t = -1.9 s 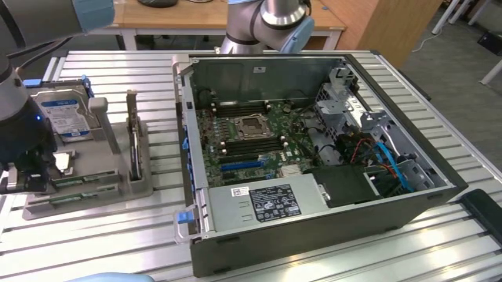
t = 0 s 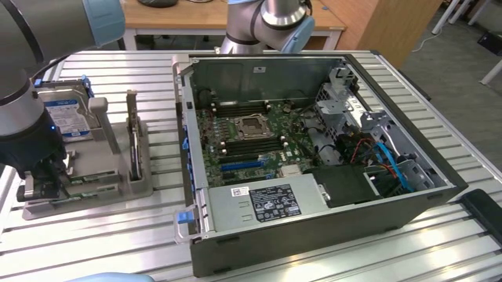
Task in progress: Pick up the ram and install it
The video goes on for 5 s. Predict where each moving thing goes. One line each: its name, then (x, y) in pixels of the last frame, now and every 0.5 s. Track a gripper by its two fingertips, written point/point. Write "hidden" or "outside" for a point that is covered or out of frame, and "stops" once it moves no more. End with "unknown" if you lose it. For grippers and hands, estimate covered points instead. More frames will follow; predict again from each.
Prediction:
gripper: (64, 185)/(61, 199) (66, 187)/(64, 200) (69, 188)/(66, 201) (70, 189)/(68, 202) (71, 190)/(69, 203) (71, 191)/(69, 203) (71, 193)/(69, 201) (71, 194)/(70, 200) stops

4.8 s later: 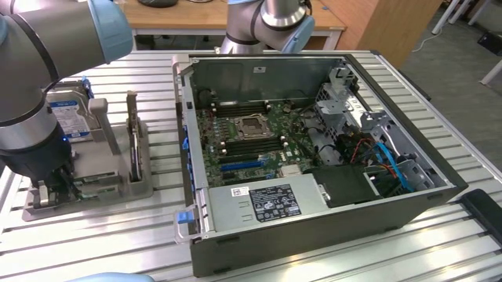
green RAM stick: (73, 198) (73, 198) (73, 198) (71, 197) (69, 195) (65, 190) (61, 184) (56, 177) (52, 171) (47, 164) (42, 155)
gripper: (72, 198)/(71, 200) (72, 198)/(71, 199) (72, 198)/(71, 199) (71, 198)/(71, 199) (70, 195)/(70, 197) (67, 191)/(66, 192) (62, 185)/(62, 186) (57, 177)/(57, 178) (52, 169)/(52, 171) (47, 162)/(46, 163) (41, 154)/(41, 155)

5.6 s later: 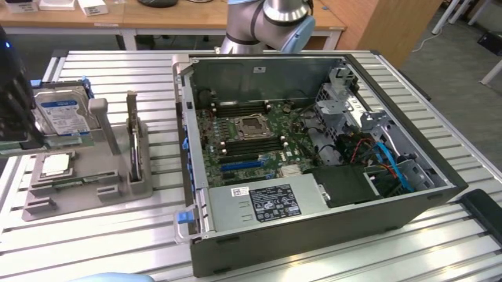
green RAM stick: (37, 146) (36, 140) (39, 134) (50, 128) (62, 123) (73, 118) (82, 115) (92, 111) (104, 107) (114, 105) (127, 103)
gripper: (34, 145)/(34, 146) (31, 137)/(30, 138) (38, 131)/(38, 132) (50, 126)/(49, 127) (61, 121)/(61, 122) (72, 117)/(72, 118) (83, 112)/(83, 113) (93, 108)/(93, 109) (104, 104)/(104, 105) (116, 102)/(116, 103) (128, 100)/(128, 101)

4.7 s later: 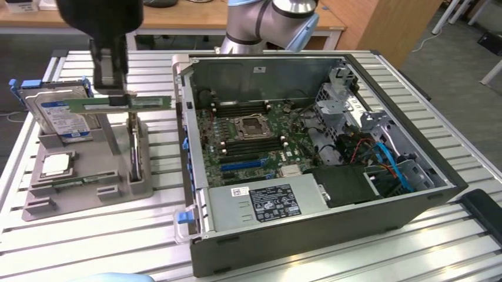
green RAM stick: (119, 104) (132, 102) (145, 100) (158, 98) (171, 96) (181, 94) (195, 92) (206, 90) (217, 89) (228, 88) (235, 87)
gripper: (120, 101)/(120, 102) (133, 99)/(133, 100) (146, 97)/(146, 98) (159, 95)/(159, 96) (171, 93)/(171, 94) (183, 91)/(184, 92) (195, 89)/(195, 90) (207, 87)/(207, 88) (219, 86)/(219, 87) (230, 85)/(230, 86) (237, 84)/(237, 85)

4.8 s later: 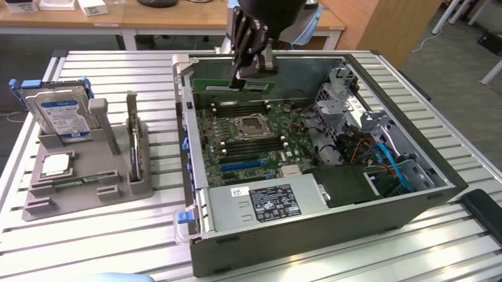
green RAM stick: (234, 87) (238, 88) (242, 89) (245, 89) (246, 88) (247, 87) (248, 86) (248, 84) (250, 86) stops
gripper: (235, 84)/(235, 85) (238, 84)/(239, 85) (243, 85)/(243, 86) (247, 85)/(247, 86) (247, 85)/(248, 86) (248, 84)/(248, 85) (248, 82)/(249, 83) (249, 80)/(249, 81) (250, 81)/(251, 82) (251, 84)/(251, 85) (251, 86)/(252, 87)

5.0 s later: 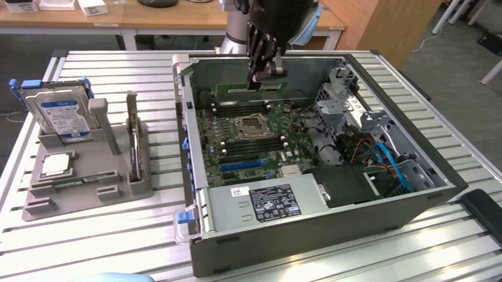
green RAM stick: (251, 89) (251, 90) (251, 92) (252, 96) (252, 99) (253, 100) (253, 100) (253, 101) (253, 103) (253, 104) (253, 107)
gripper: (251, 86)/(252, 87) (252, 87)/(252, 88) (252, 89)/(252, 90) (253, 92)/(253, 93) (254, 95)/(254, 96) (254, 97)/(254, 98) (254, 97)/(254, 98) (254, 97)/(254, 98) (254, 98)/(254, 99) (254, 101)/(254, 101) (255, 104)/(255, 105)

